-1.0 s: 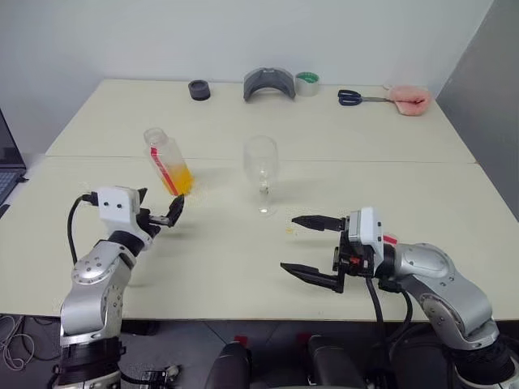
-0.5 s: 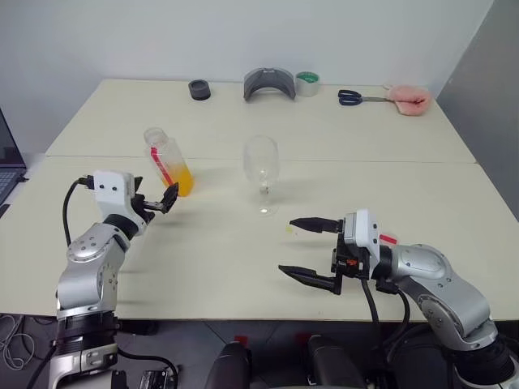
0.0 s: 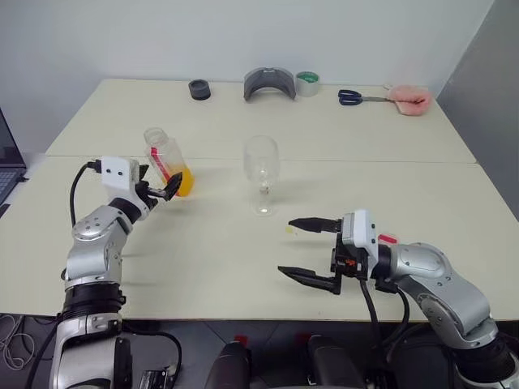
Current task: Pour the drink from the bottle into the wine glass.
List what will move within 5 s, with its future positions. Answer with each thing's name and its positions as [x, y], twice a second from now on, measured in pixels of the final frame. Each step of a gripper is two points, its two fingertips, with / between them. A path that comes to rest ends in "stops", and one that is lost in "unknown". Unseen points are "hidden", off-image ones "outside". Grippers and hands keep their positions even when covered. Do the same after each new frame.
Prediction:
clear plastic bottle with red stripe: [170, 163] [170, 163] [171, 163] [202, 142] [216, 123] [222, 110] [222, 101] [221, 95] [220, 89] [217, 87] [216, 86]
left gripper: [182, 172]/[149, 165] [189, 166]/[154, 159] [186, 161]/[157, 154] [218, 143]/[190, 132] [225, 111]/[208, 129] [228, 91]/[217, 122] [229, 82]/[218, 115] [228, 74]/[218, 109] [226, 69]/[216, 103] [223, 67]/[214, 101] [223, 66]/[213, 100]
right gripper: [288, 223]/[277, 267] [286, 219]/[275, 264] [283, 211]/[271, 258] [295, 192]/[277, 233] [300, 174]/[277, 209] [306, 167]/[281, 199] [309, 167]/[284, 199] [309, 167]/[284, 199] [309, 166]/[284, 197] [309, 167]/[283, 198] [304, 171]/[278, 202]

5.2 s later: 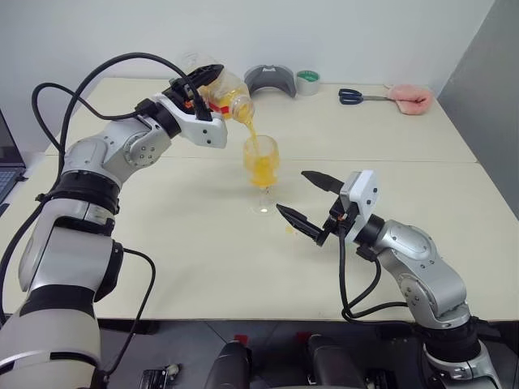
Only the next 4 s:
clear plastic bottle with red stripe: [217, 86] [215, 83] [218, 83] [219, 90] [180, 113] [154, 165] [154, 169] [155, 173] [155, 175]
left gripper: [224, 66]/[214, 100] [224, 61]/[214, 97] [227, 61]/[217, 96] [229, 74]/[214, 100] [197, 115]/[164, 108] [170, 164]/[137, 160] [174, 179]/[138, 175] [177, 194]/[138, 191] [179, 203]/[139, 200]
right gripper: [301, 172]/[276, 204] [299, 174]/[274, 207] [298, 175]/[273, 208] [297, 176]/[272, 209] [289, 180]/[266, 218] [276, 192]/[260, 235] [288, 198]/[269, 233] [300, 203]/[278, 231] [307, 207]/[283, 230]

